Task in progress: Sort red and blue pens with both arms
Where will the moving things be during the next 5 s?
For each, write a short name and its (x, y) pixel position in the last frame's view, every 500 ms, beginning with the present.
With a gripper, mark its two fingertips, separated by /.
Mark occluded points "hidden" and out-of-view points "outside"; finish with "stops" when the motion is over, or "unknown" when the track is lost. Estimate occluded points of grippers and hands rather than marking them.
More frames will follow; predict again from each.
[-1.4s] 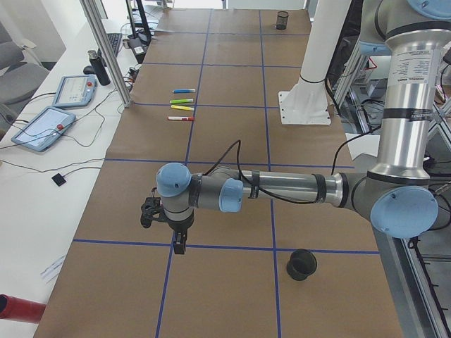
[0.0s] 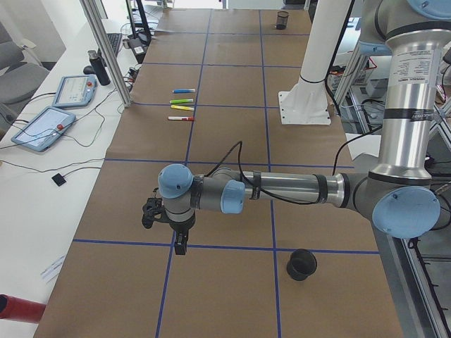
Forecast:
robot's left gripper: (183, 251)/(187, 225) (180, 247)/(184, 222) (173, 230)/(179, 206) (158, 181)/(166, 162) (169, 137)/(175, 122) (178, 123)/(181, 111) (181, 119)/(184, 108) (182, 123)/(185, 113) (185, 124)/(187, 116) (188, 122)/(189, 115) (188, 122)/(189, 116)
robot's right gripper: (221, 7)/(222, 2) (221, 8)/(222, 3) (222, 10)/(223, 5) (218, 11)/(218, 6) (211, 15)/(210, 10) (203, 25)/(202, 20) (198, 37)/(199, 31) (197, 43)/(197, 37) stops

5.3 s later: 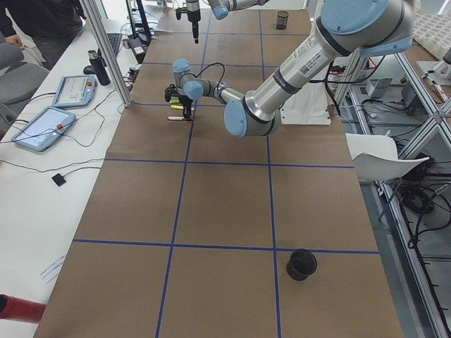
red and white pen: (180, 118) (180, 118) (180, 118) (175, 121) (165, 126) (156, 131) (153, 136) stops
robot's left gripper: (188, 122)/(189, 117) (189, 123)/(190, 118) (189, 123)/(190, 119) (187, 118)/(188, 116) (178, 117)/(178, 115) (167, 131)/(166, 129) (164, 141)/(164, 139) stops
robot's right gripper: (198, 46)/(198, 40) (198, 46)/(198, 40) (198, 47)/(198, 40) (197, 47)/(198, 40) (188, 52)/(189, 45) (180, 67)/(181, 59) (184, 85)/(185, 76) (187, 92)/(188, 84) (190, 96)/(191, 87) (191, 96)/(192, 89) (191, 96)/(192, 91)

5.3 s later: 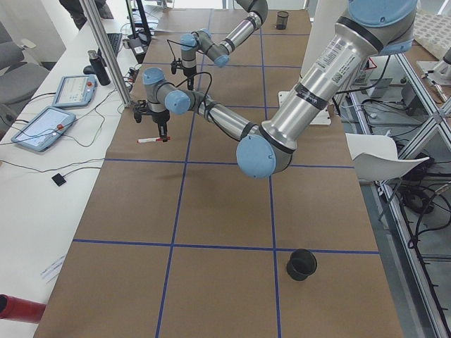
red and white pen: (154, 139) (153, 146) (153, 152) (153, 164) (158, 195) (179, 251) (213, 278) (258, 278) (288, 279) hidden hidden
blue pen: hidden hidden hidden (181, 66) (186, 50) (195, 32) (202, 20) (207, 14) (212, 9) (216, 8) (221, 8)
robot's left gripper: (165, 142)/(165, 139) (165, 142)/(165, 140) (165, 143)/(165, 140) (165, 164)/(165, 162) (168, 201)/(169, 198) (184, 257)/(185, 253) (242, 303)/(241, 298) (288, 292)/(284, 287) (307, 255)/(302, 252) (312, 238)/(307, 236) (312, 234)/(306, 233)
robot's right gripper: (191, 96)/(192, 91) (192, 94)/(192, 93) (188, 89)/(188, 88) (190, 71)/(190, 69) (194, 52)/(194, 50) (205, 35)/(204, 33) (211, 17)/(210, 15) (217, 12)/(216, 11) (221, 13)/(220, 11) (228, 12)/(228, 11) (231, 11)/(231, 9)

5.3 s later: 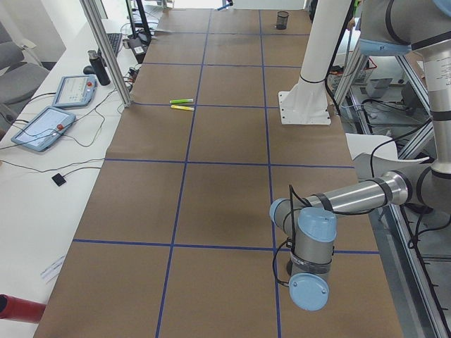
blue pen: (224, 7) (225, 7) (226, 8) (226, 8) (226, 8) (226, 8) (226, 8) (231, 6) (237, 4) (248, 4) (259, 5)
robot's left gripper: (312, 236)/(307, 235) (312, 237)/(307, 237) (309, 235)/(304, 235) (305, 234)/(300, 234) (301, 233)/(296, 233) (301, 232)/(295, 232) (311, 233)/(286, 235) (305, 233)/(278, 234) (281, 230)/(254, 228) (254, 223)/(227, 217) (235, 215)/(209, 204)
robot's right gripper: (233, 11)/(233, 10) (234, 12)/(234, 11) (234, 12)/(234, 11) (234, 12)/(234, 11) (234, 13)/(234, 11) (234, 13)/(234, 11) (234, 13)/(234, 11) (237, 13)/(237, 11) (243, 9)/(243, 8) (254, 8)/(254, 7) (269, 11)/(269, 10)

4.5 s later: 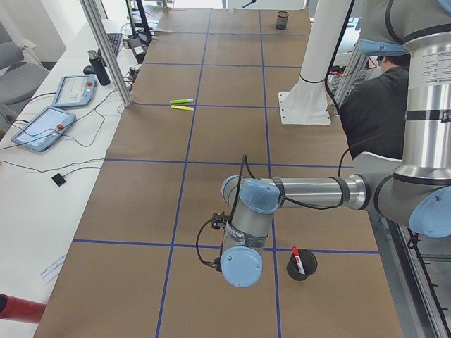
blue pen: (249, 4) (260, 5) (270, 6) (278, 7) (283, 7) (287, 8) (285, 13) (283, 18) stops
robot's left gripper: (253, 223)/(226, 216) (234, 215)/(209, 204) (222, 212)/(198, 199) (221, 211)/(198, 198) (221, 211)/(197, 197) (221, 210)/(197, 197) (219, 212)/(196, 197) (215, 216)/(195, 199) (202, 239)/(191, 215) (183, 239)/(179, 213) (173, 233)/(173, 207)
robot's right gripper: (254, 8)/(255, 7) (269, 11)/(269, 10) (279, 12)/(279, 11) (286, 8)/(287, 7) (294, 8)/(294, 7) (294, 8)/(295, 7) (288, 7)/(291, 3) (271, 3)/outside (251, 2)/outside (235, 2)/outside (220, 8)/(224, 4)

